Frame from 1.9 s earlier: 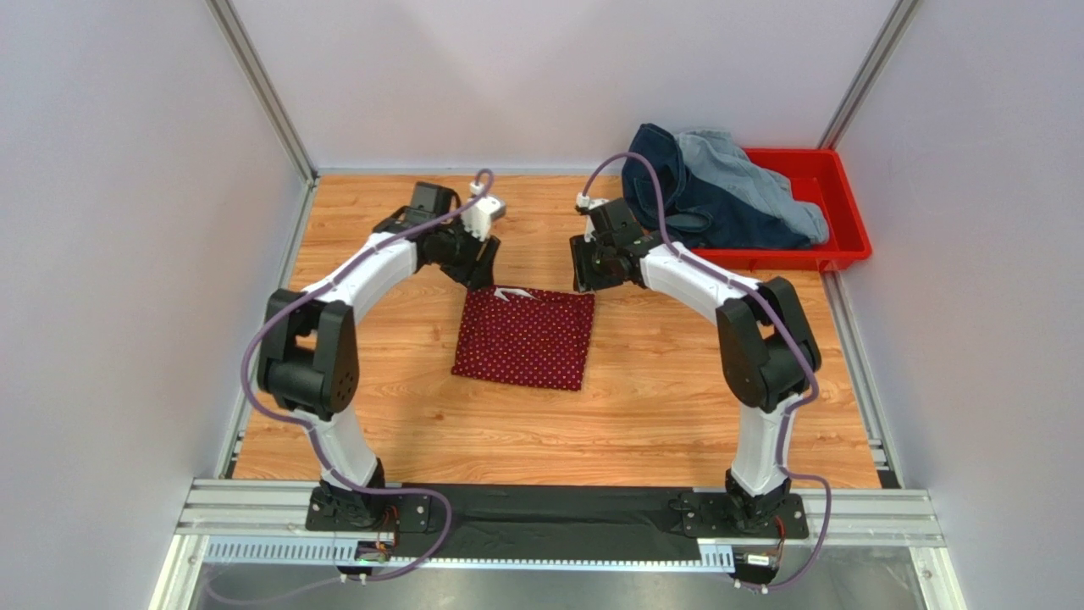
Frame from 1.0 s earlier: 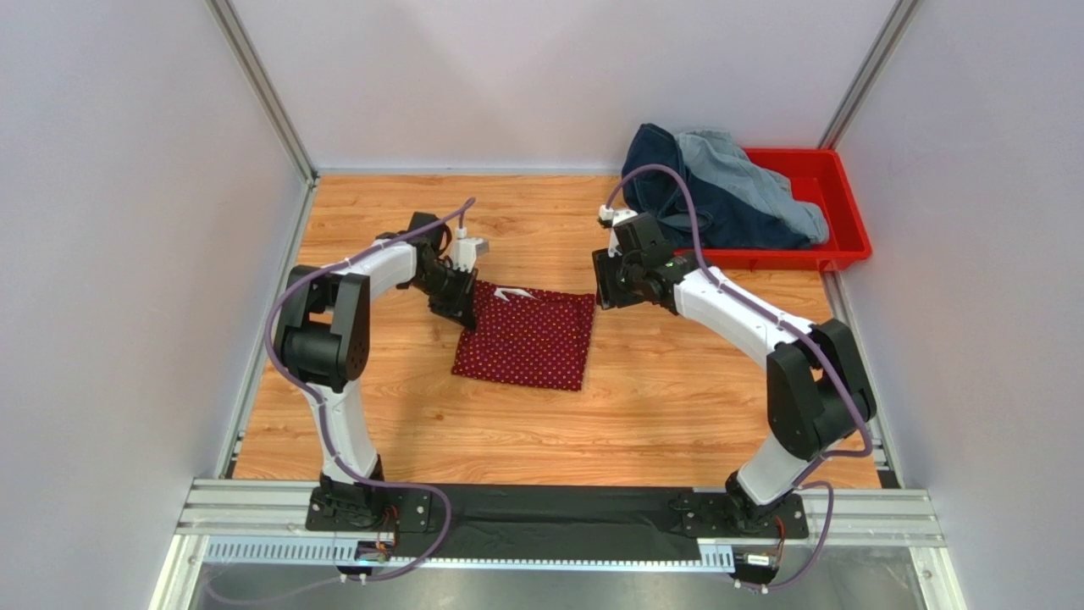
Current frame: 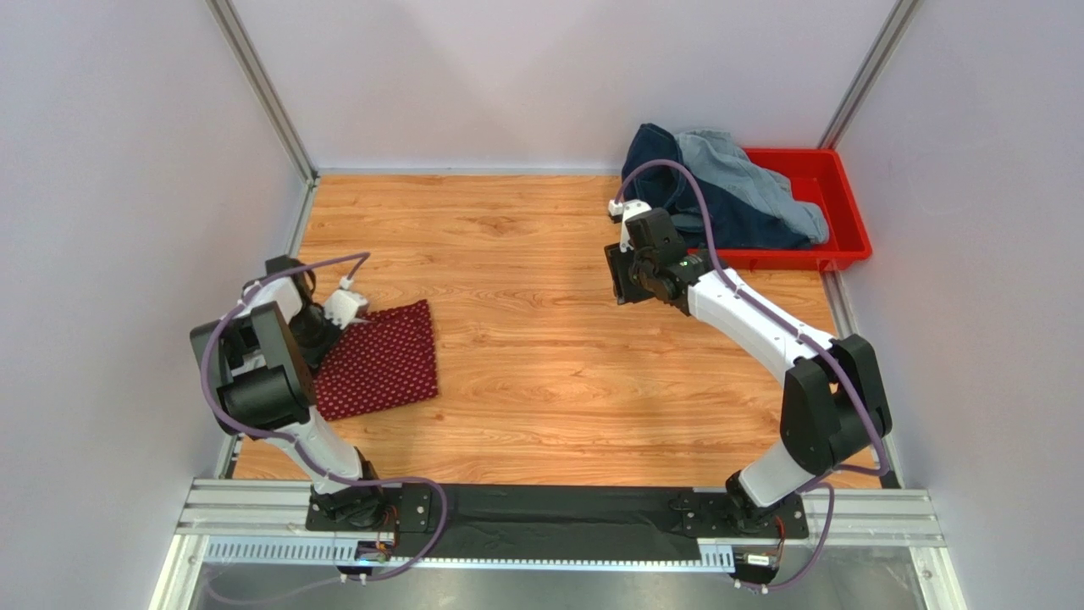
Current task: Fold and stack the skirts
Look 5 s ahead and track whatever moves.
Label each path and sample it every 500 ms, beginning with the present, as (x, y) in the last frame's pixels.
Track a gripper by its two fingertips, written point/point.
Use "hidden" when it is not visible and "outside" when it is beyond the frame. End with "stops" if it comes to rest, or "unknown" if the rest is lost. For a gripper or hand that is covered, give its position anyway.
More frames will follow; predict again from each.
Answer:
red polka-dot skirt: (369, 361) (317, 369) (317, 369) (317, 369) (312, 376) (304, 396) (301, 415) stops
light blue denim skirt: (742, 181) (742, 181) (742, 181) (742, 181) (742, 181) (742, 181) (742, 181) (742, 181) (742, 181) (742, 181) (759, 150)
left gripper: (315, 366)/(320, 368) (275, 351)/(280, 353) (264, 327)/(281, 324) (299, 370)/(314, 363) (300, 386)/(313, 382) (297, 402)/(309, 402) (299, 416)/(312, 415) (323, 357)/(343, 349) (366, 295)/(395, 284) (373, 306)/(400, 300) (374, 315)/(398, 310)
right gripper: (616, 303)/(632, 302) (622, 298)/(637, 297) (622, 298)/(637, 297) (618, 298)/(634, 297) (623, 298)/(638, 297) (625, 298)/(640, 297) (629, 294)/(644, 293) (677, 221)/(695, 224) (733, 167)/(754, 172) (747, 182)/(759, 186) (782, 144)/(788, 148)

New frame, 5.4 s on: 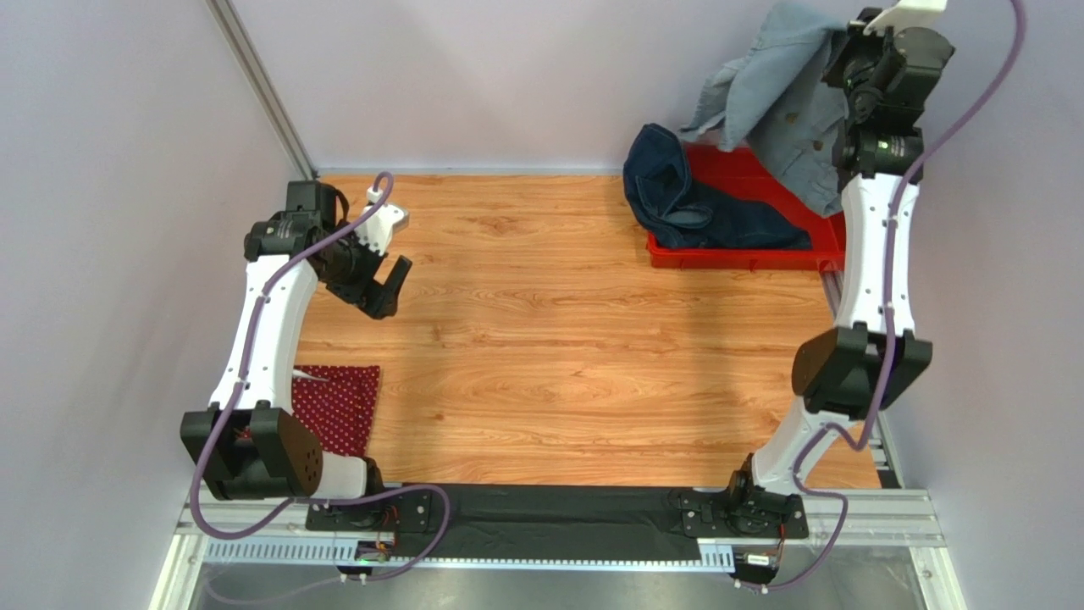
light blue denim skirt: (786, 102) (618, 174) (553, 270) (547, 279) (545, 271) (545, 273) (547, 272) (544, 266) (514, 249) (486, 175) (522, 305)
left gripper: (373, 319)/(396, 312) (369, 330)/(393, 320) (369, 331)/(392, 322) (416, 358)/(454, 344) (458, 381)/(510, 364) (457, 369)/(496, 360) (440, 330)/(449, 326) (399, 253)/(402, 246) (384, 209)/(387, 202) (375, 215)/(382, 209) (373, 382)/(405, 381)
right gripper: (827, 75)/(832, 80) (642, 80)/(647, 88) (565, 162)/(570, 170) (578, 242)/(590, 245) (605, 307)/(623, 305) (606, 320)/(619, 319) (619, 290)/(625, 292) (632, 211)/(635, 218) (607, 176)/(610, 183) (598, 177)/(605, 183) (613, 362)/(631, 360)

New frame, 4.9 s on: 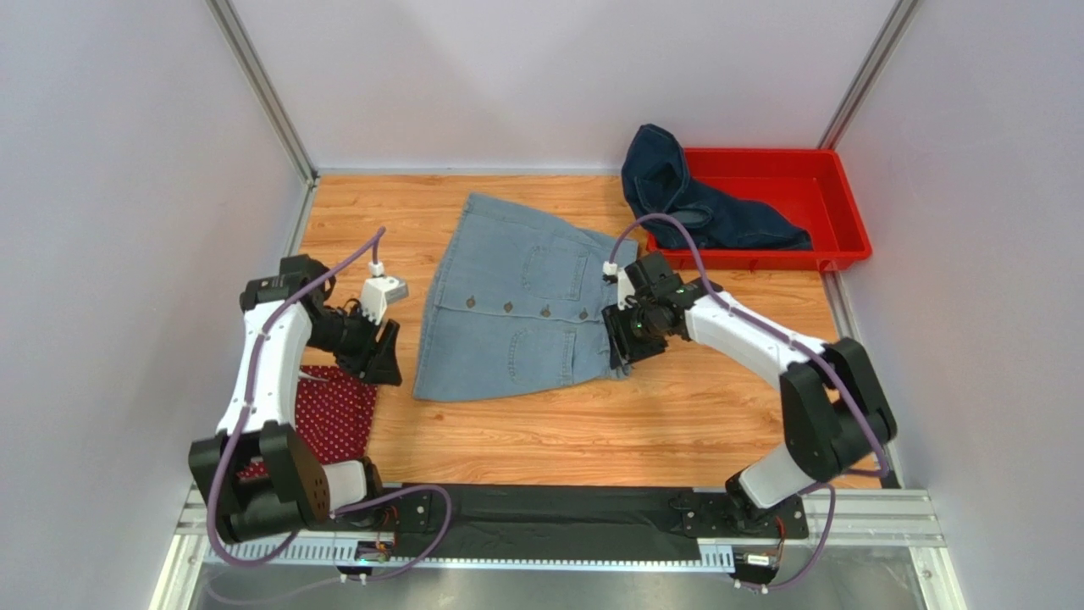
light blue denim skirt: (522, 305) (522, 305) (521, 305) (517, 304) (509, 309) (506, 315) (503, 334) (494, 342) (502, 331) stops
left gripper: (368, 381)/(400, 381) (409, 390)/(441, 381) (411, 399)/(454, 390) (395, 396)/(406, 391) (389, 403)/(399, 398) (382, 405)/(393, 399) (362, 391)/(374, 385) (379, 313)/(387, 309) (436, 261)/(445, 259) (443, 266)/(462, 258) (422, 295)/(449, 278)
right gripper: (613, 366)/(630, 361) (613, 335)/(635, 356) (601, 350)/(624, 373) (619, 373)/(631, 381) (595, 397)/(615, 403) (581, 407)/(591, 414) (587, 411)/(594, 417) (603, 363)/(610, 368) (606, 344)/(613, 347) (602, 339)/(618, 347) (602, 348)/(620, 352)

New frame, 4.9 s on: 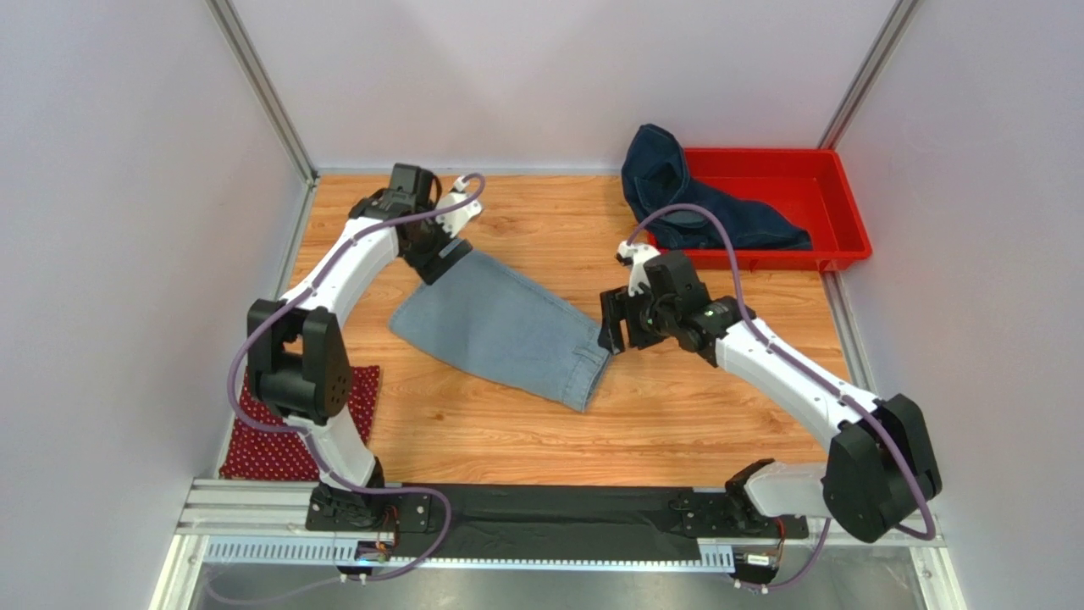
light blue denim skirt: (503, 330) (501, 322) (510, 312) (510, 312) (510, 312) (510, 313) (539, 320) (564, 326) (543, 329) stops
left gripper: (427, 283)/(456, 266) (408, 332)/(427, 316) (423, 340)/(441, 327) (480, 294)/(505, 279) (501, 306)/(535, 288) (506, 310)/(542, 290) (491, 315)/(516, 295) (480, 331)/(495, 315) (486, 327)/(495, 319) stops
right gripper: (603, 346)/(622, 351) (600, 356)/(617, 357) (607, 299)/(627, 298) (602, 307)/(640, 315) (585, 299)/(626, 317) (586, 307)/(619, 316) (615, 308)/(625, 307) (627, 302)/(633, 300) (569, 294)/(575, 294) (528, 308)/(536, 308) (509, 308)/(525, 307)

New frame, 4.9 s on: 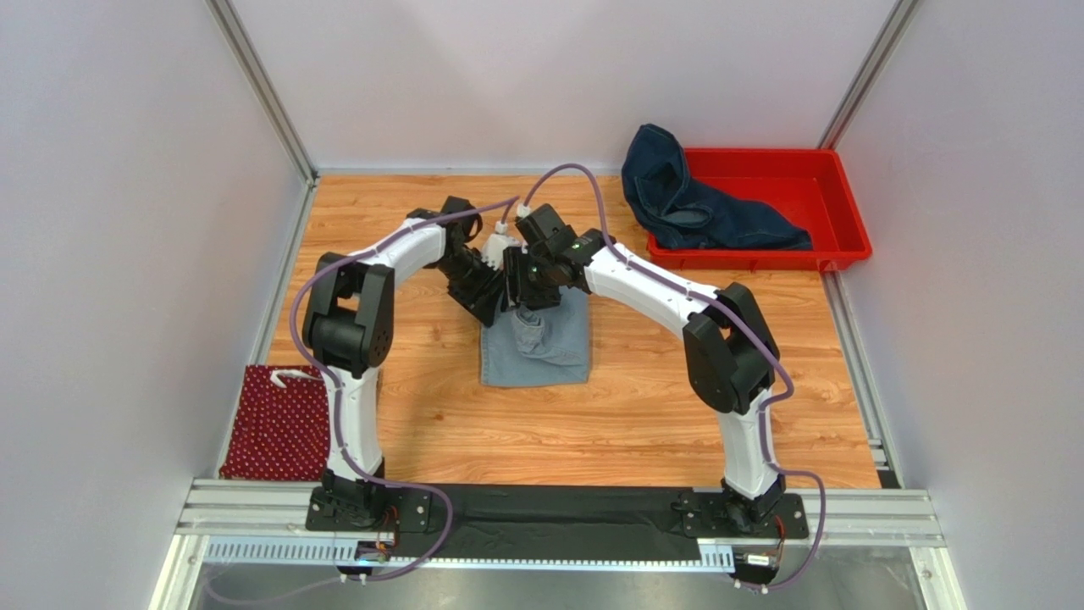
light blue denim skirt: (535, 330) (534, 330) (534, 330) (531, 328) (531, 328) (538, 351) (543, 363) (546, 363) (547, 330) stops
left gripper: (486, 325)/(496, 315) (451, 288)/(468, 297) (481, 343)/(497, 328) (469, 331)/(489, 326) (468, 369)/(500, 351) (462, 322)/(495, 300) (469, 315)/(497, 306) (500, 348)/(517, 343) (488, 313)/(506, 313) (477, 326)/(505, 335) (477, 336)/(514, 335)
right gripper: (512, 308)/(527, 308) (491, 300)/(512, 298) (542, 340)/(561, 338) (560, 285)/(580, 282) (564, 278)/(579, 276) (584, 339)/(599, 341) (585, 356)/(602, 359) (580, 352)/(593, 350) (573, 303)/(590, 301) (586, 323)/(608, 320) (581, 332)/(609, 332)

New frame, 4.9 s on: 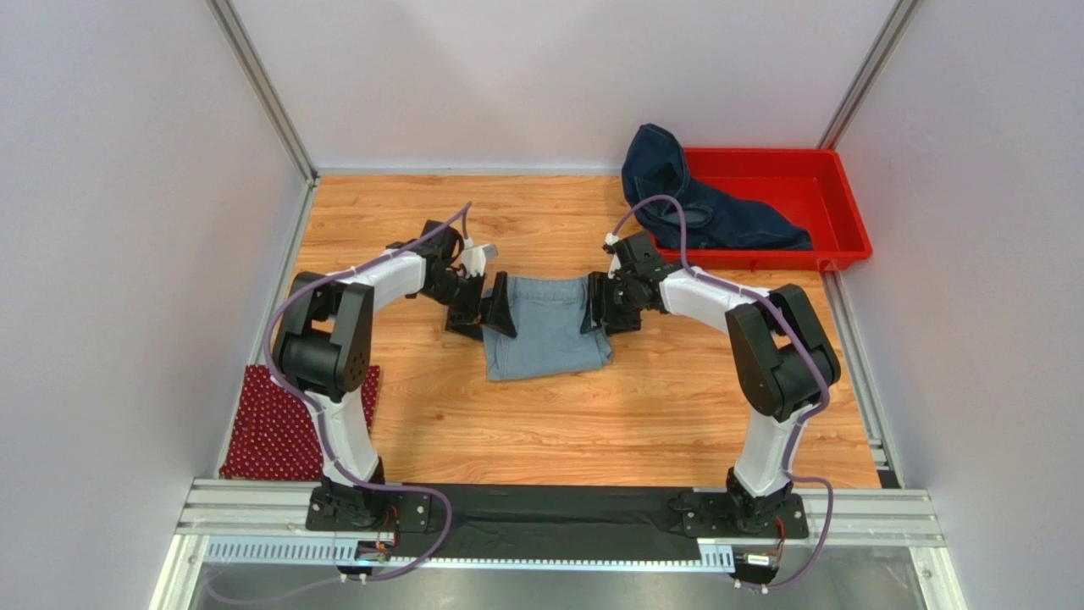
light blue denim skirt: (547, 327) (541, 323) (502, 350) (447, 393) (384, 409) (331, 412) (332, 381) (323, 383) (297, 403) stops
left gripper: (476, 337)/(515, 336) (490, 327)/(505, 330) (456, 344)/(463, 346) (406, 374)/(413, 376) (353, 391)/(360, 393) (312, 401)/(319, 403) (312, 384)/(318, 386) (305, 391)/(312, 393) (277, 380)/(283, 381) (264, 364)/(270, 364) (247, 346)/(265, 340)
right gripper: (583, 332)/(610, 332) (571, 332)/(603, 335) (584, 319)/(617, 318) (594, 320)/(627, 319) stops

